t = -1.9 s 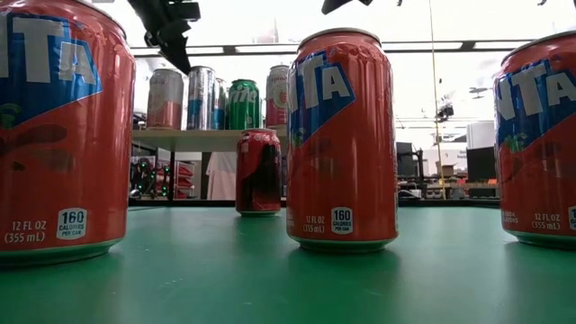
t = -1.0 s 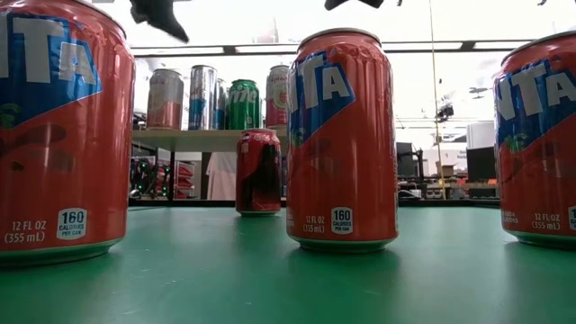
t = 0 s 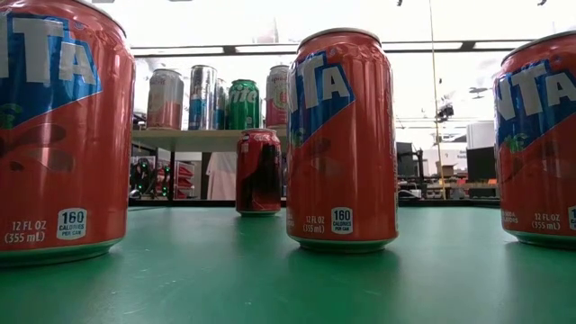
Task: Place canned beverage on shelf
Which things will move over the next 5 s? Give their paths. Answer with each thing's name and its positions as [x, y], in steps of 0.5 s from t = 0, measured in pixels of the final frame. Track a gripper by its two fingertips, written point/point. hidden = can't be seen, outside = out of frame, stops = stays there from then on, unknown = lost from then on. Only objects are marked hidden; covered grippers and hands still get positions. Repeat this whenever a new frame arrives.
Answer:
robot's left gripper: outside outside outside outside outside outside outside outside outside outside [184, 11]/[184, 11]
robot's right gripper: outside outside outside outside outside [527, 5]/outside outside/[518, 0] outside/[362, 12] [295, 24]/[303, 29] [280, 52]/[280, 52] [277, 61]/[277, 61]

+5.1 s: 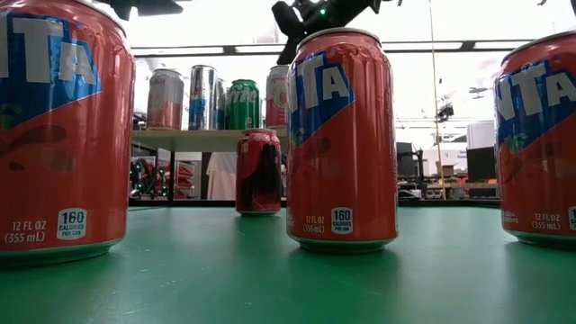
robot's right gripper: [277, 63]/[277, 63] [267, 38]/[267, 38] [271, 66]/[271, 66] [263, 83]/[263, 83] [249, 71]/[249, 71] [271, 70]/[271, 70] [294, 69]/[294, 69] [301, 75]/[301, 75] [303, 91]/[303, 91] [290, 78]/[290, 78] [274, 78]/[274, 78]

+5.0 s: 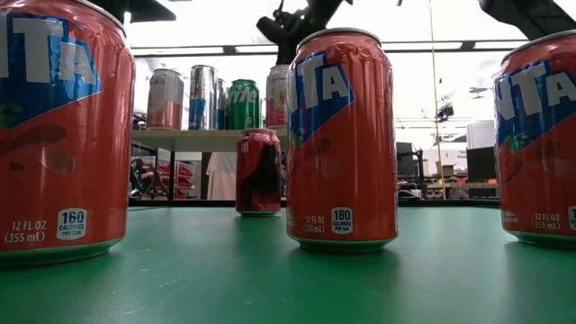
robot's right gripper: [274, 78]/[274, 78] [277, 88]/[277, 88] [282, 91]/[282, 91] [285, 93]/[285, 93] [269, 62]/[269, 62] [267, 65]/[267, 65] [273, 76]/[273, 76] [284, 62]/[284, 62] [280, 62]/[280, 62] [282, 87]/[282, 87] [279, 82]/[279, 82]

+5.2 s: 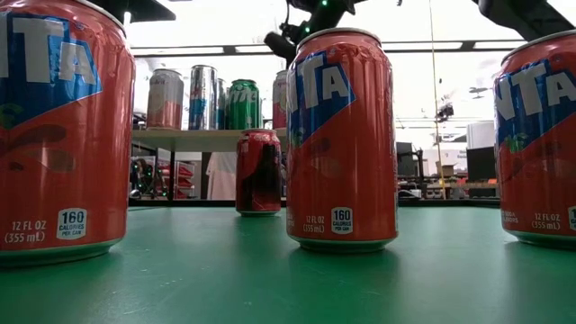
robot's left gripper: [177, 17]/[177, 17] [177, 17]/[177, 17] [177, 17]/[177, 17] [177, 17]/[177, 17] [177, 17]/[177, 17] [174, 14]/[174, 14] [161, 4]/[161, 4] stops
robot's right gripper: [283, 87]/[283, 87] [282, 91]/[282, 91] [283, 89]/[283, 89] [282, 87]/[282, 87] [285, 87]/[285, 87] [278, 73]/[278, 74] [251, 68]/[251, 68] [244, 80]/[244, 80] [245, 75]/[245, 75] [239, 76]/[239, 76] [243, 78]/[243, 78]

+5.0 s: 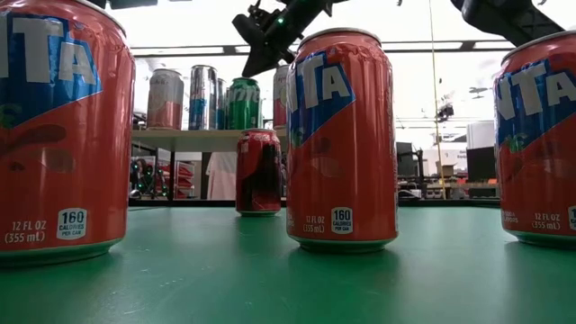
green Sprite can: [243, 103] [243, 103] [247, 103] [247, 103] [248, 102] [248, 101] [248, 100] [250, 99] stops
robot's right gripper: [243, 78]/[243, 78] [239, 73]/[239, 73] [243, 79]/[243, 79] [242, 73]/[242, 73] [242, 76]/[242, 76] [243, 71]/[243, 71] [238, 76]/[238, 76] [242, 77]/[242, 77] [242, 67]/[242, 67] [243, 75]/[243, 75] [242, 74]/[242, 74]

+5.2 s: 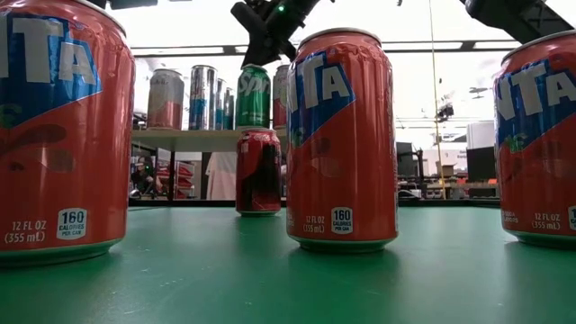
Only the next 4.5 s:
robot's left gripper: [159, 4]/[159, 4] [159, 4]/[159, 4] [159, 3]/[159, 3] [160, 3]/[160, 3] [160, 3]/[160, 3] [160, 3]/[160, 3] [160, 3]/[160, 3] outside outside [250, 69]/[250, 69]
robot's right gripper: [243, 73]/[243, 73] [245, 65]/[245, 66] [245, 53]/[245, 53] [249, 74]/[249, 74] [249, 87]/[249, 87] [252, 92]/[252, 92] [253, 82]/[253, 82] [258, 49]/[258, 49] outside outside

